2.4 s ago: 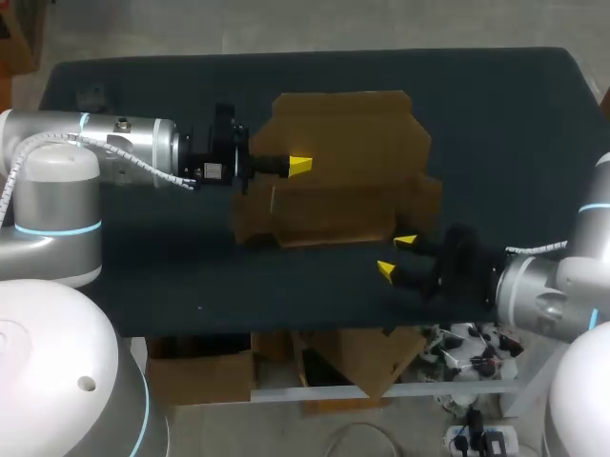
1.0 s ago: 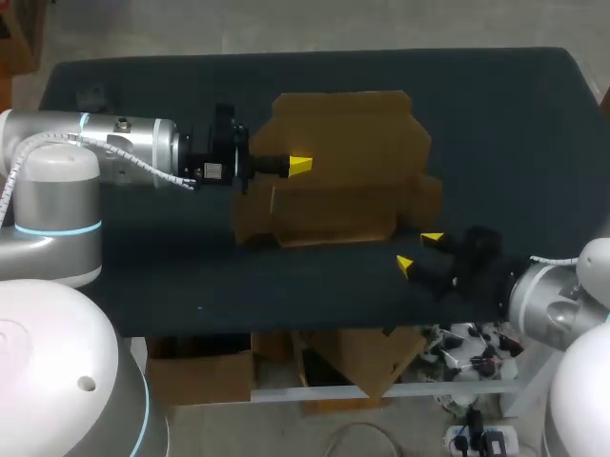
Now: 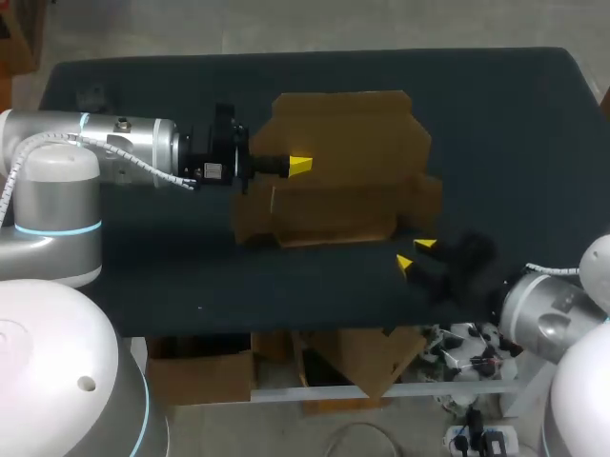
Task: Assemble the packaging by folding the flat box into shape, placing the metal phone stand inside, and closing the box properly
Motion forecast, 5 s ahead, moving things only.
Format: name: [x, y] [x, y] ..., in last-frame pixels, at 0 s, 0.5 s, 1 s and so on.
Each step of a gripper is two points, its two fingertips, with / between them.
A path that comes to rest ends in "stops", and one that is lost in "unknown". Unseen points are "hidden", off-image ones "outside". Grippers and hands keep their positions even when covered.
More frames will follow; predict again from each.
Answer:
left gripper: [312, 164]/[311, 166] [312, 164]/[311, 166] [312, 164]/[311, 166] [312, 164]/[311, 166] [313, 164]/[312, 166] [312, 170]/[311, 172] [312, 176]/[311, 177] stops
right gripper: [414, 241]/[396, 255] [434, 245]/[408, 269] [455, 249]/[420, 283] [459, 246]/[426, 279] stops

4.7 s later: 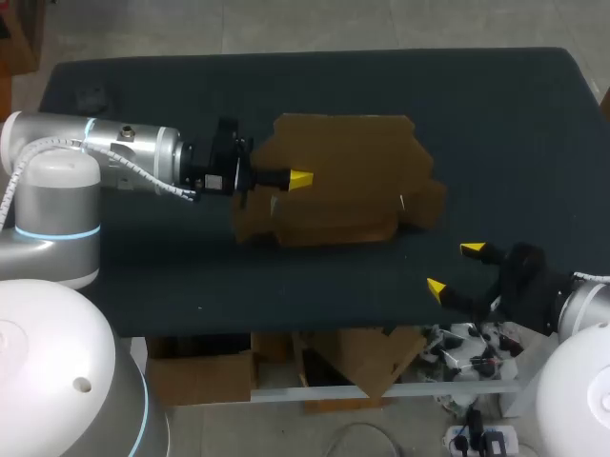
right gripper: [460, 246]/[427, 279] [460, 246]/[427, 279] [463, 244]/[430, 278] [465, 242]/[433, 276] [467, 241]/[436, 275] [472, 222]/[445, 257] [469, 206]/[446, 242] [454, 197]/[436, 229] [444, 194]/[428, 217] [441, 197]/[424, 209] [440, 201]/[423, 205]

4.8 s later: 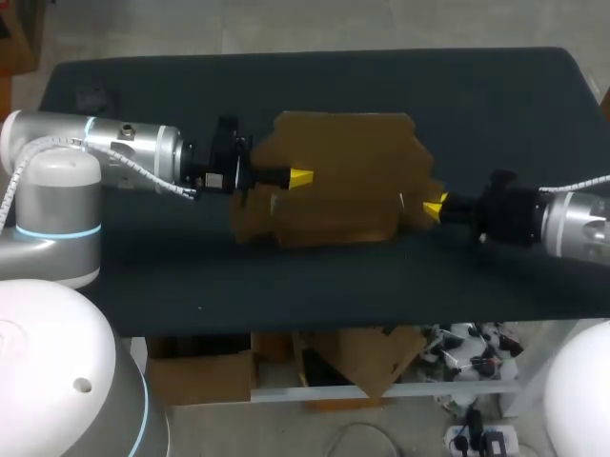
right gripper: [440, 199]/[423, 204] [439, 205]/[423, 208] [436, 208]/[419, 213] [432, 210]/[414, 218] [429, 213]/[410, 223] [421, 214]/[402, 226] [412, 214]/[394, 230] [409, 216]/[390, 236] [409, 221]/[390, 244] [405, 224]/[386, 249] [394, 222]/[379, 247]

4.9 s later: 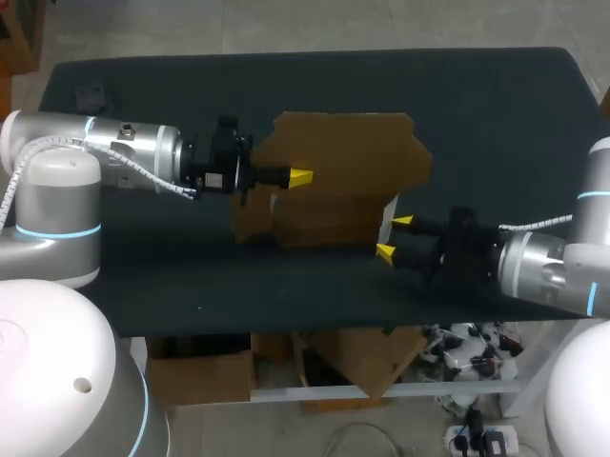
right gripper: [392, 221]/[376, 246] [405, 228]/[387, 252] [417, 229]/[399, 257] [431, 228]/[412, 260] [444, 227]/[424, 264] [444, 214]/[430, 255] [430, 210]/[425, 236] [413, 208]/[408, 232] [401, 208]/[396, 229] [395, 208]/[389, 226] [394, 206]/[385, 225]

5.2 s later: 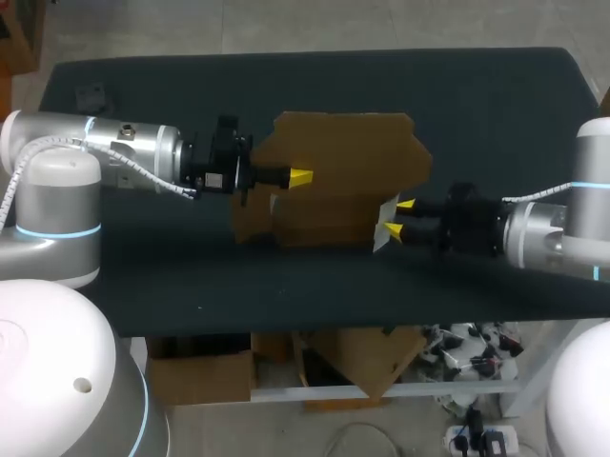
right gripper: [395, 206]/[384, 224] [394, 203]/[381, 222] [394, 201]/[378, 219] [394, 199]/[376, 217] [394, 200]/[376, 214] [393, 199]/[375, 213] [393, 199]/[375, 211] [393, 199]/[378, 208] [393, 199]/[380, 205] stops

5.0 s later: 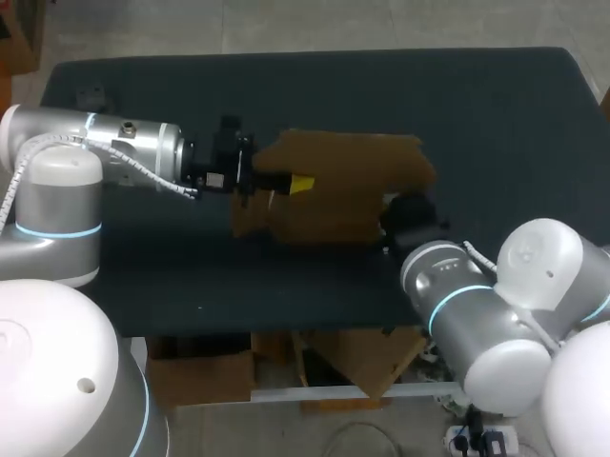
brown cardboard box: [335, 189] [337, 184] [336, 208] [348, 207] [368, 203] [379, 200] [390, 196] [399, 188] [407, 174] [400, 156] [387, 150]
left gripper: [314, 183]/[313, 175] [317, 197]/[315, 163] [307, 199]/[304, 152] [298, 202]/[293, 154] [287, 206]/[282, 156] [268, 204]/[265, 155] [251, 202]/[248, 153] [248, 201]/[246, 151] [243, 198]/[241, 147] [237, 193]/[235, 144] [236, 192]/[234, 143]
right gripper: [394, 201]/[384, 204] [396, 203]/[388, 206] [401, 202]/[393, 206] [411, 197]/[401, 204] [425, 191]/[414, 201] [430, 188]/[418, 198] [433, 186]/[421, 195] [436, 184]/[424, 192] [440, 181]/[429, 188] stops

